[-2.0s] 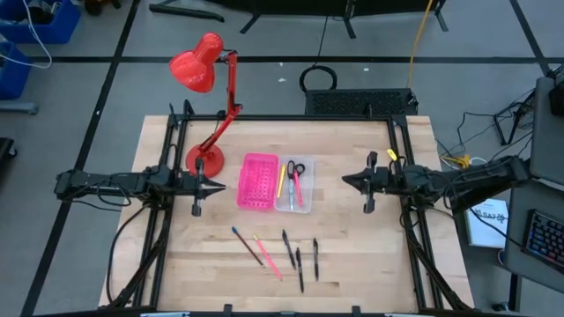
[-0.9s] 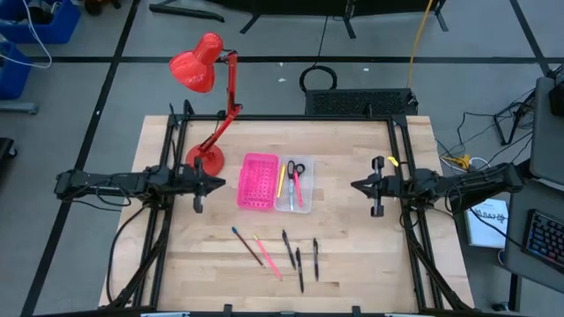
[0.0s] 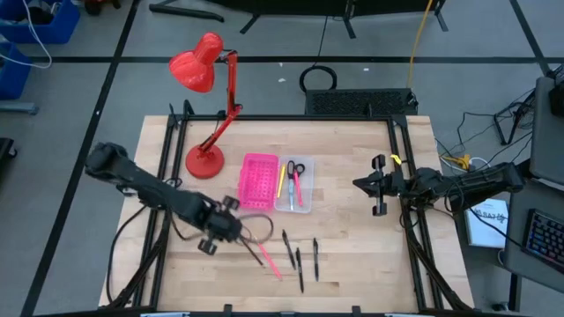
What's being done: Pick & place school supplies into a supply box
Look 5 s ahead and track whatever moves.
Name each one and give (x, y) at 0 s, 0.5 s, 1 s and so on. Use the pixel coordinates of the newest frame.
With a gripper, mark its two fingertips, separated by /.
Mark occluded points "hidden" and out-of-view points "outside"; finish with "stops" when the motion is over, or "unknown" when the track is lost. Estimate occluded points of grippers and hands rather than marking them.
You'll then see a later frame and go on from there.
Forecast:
brown pencil with blue eraser: (248, 247) (248, 247) (248, 246) (248, 246) (250, 247) (258, 245) (278, 214) (292, 180) (305, 186) stops
robot's left gripper: (233, 227)/(230, 232) (248, 242)/(240, 251) (239, 237)/(234, 243) (240, 238)/(236, 242) (237, 240)/(236, 240) (248, 236)/(248, 237) (289, 190)/(288, 190) (291, 163)/(291, 163) (290, 164)/(290, 164) (280, 161)/(280, 162) (248, 217)/(247, 217)

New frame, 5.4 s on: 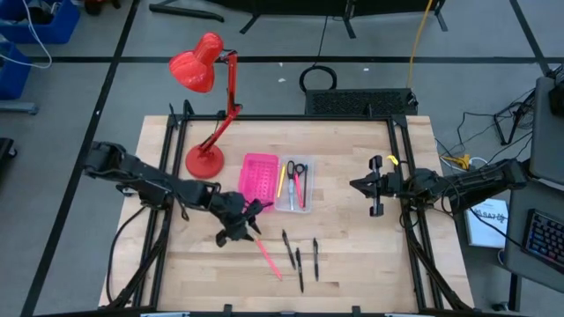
pink pencil: (268, 257) (268, 257) (268, 257) (269, 255) (271, 245) (286, 219) (291, 193) (295, 183) (297, 184) stops
robot's left gripper: (261, 235)/(254, 241) (265, 236)/(256, 245) (263, 238)/(256, 244) (256, 241)/(255, 242) (260, 230)/(260, 231) (279, 201)/(279, 201) (283, 161)/(283, 161) (289, 164)/(289, 164) (297, 169)/(296, 169) (293, 159)/(289, 161) (238, 176)/(238, 176)

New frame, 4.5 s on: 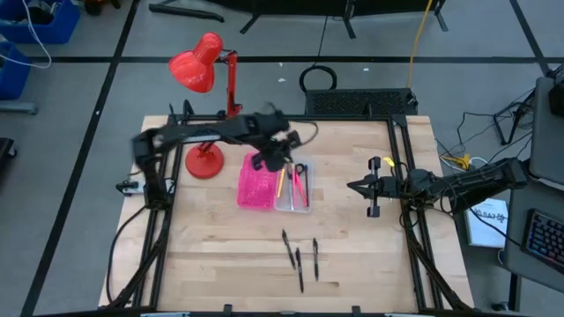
robot's left gripper: (293, 159)/(289, 161) (238, 176)/(238, 176) (233, 184)/(233, 185) (224, 188)/(224, 188) (219, 181)/(219, 182) (221, 181)/(221, 183) (223, 183)/(223, 186) stops
robot's right gripper: (347, 183)/(347, 183) (348, 183)/(348, 183) (348, 183)/(348, 183) (348, 181)/(348, 181) (328, 195)/(328, 195) (308, 251)/(308, 251) (313, 259)/(319, 256) (313, 264)/(323, 261) (319, 270)/(326, 266) (316, 264)/(317, 263) (301, 210)/(303, 210)

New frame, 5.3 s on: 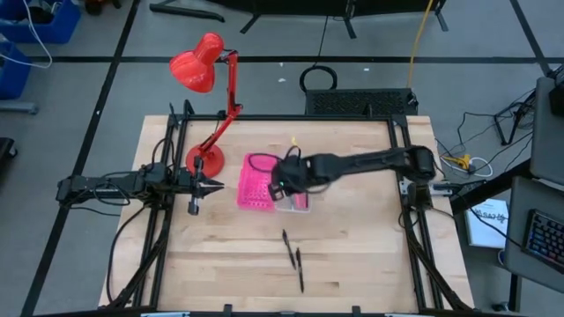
robot's right gripper: (286, 186)/(287, 186) (287, 182)/(288, 181) (290, 187)/(294, 186) (286, 180)/(293, 179) (290, 219)/(290, 219) (281, 254)/(281, 254) (300, 282)/(300, 282) (296, 275)/(303, 271) (313, 269)/(318, 266) (321, 265)/(322, 264) (308, 231)/(309, 231)

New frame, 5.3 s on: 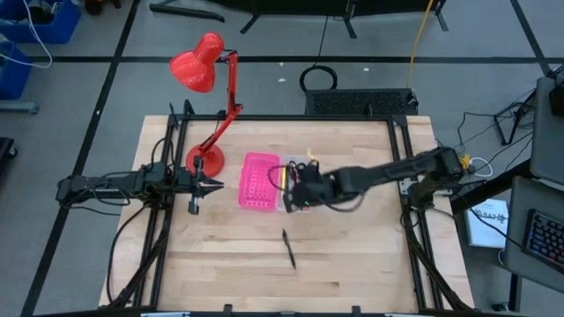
robot's right gripper: (297, 194)/(298, 194) (291, 185)/(292, 185) (293, 181)/(294, 181) (300, 187)/(301, 187) (298, 185)/(302, 184) (298, 209)/(298, 209) (286, 243)/(286, 243) (292, 245)/(292, 245) (286, 252)/(294, 246) (306, 253)/(313, 248) (313, 253)/(314, 253)

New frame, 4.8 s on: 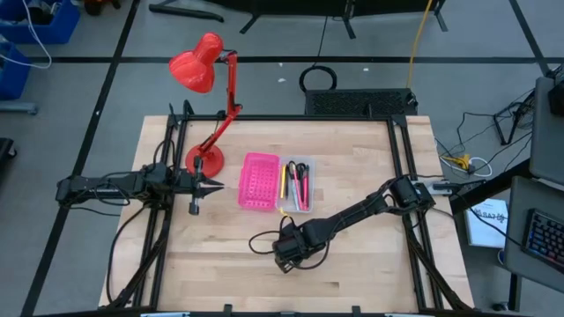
robot's right gripper: (311, 252)/(314, 250) (312, 254)/(312, 253) (299, 242)/(299, 242) (307, 252)/(308, 251) (319, 257)/(325, 252) (320, 250)/(320, 250) (308, 245)/(308, 245) (289, 250)/(289, 250) (291, 246)/(290, 237) (292, 248)/(289, 239) (294, 251)/(293, 249)

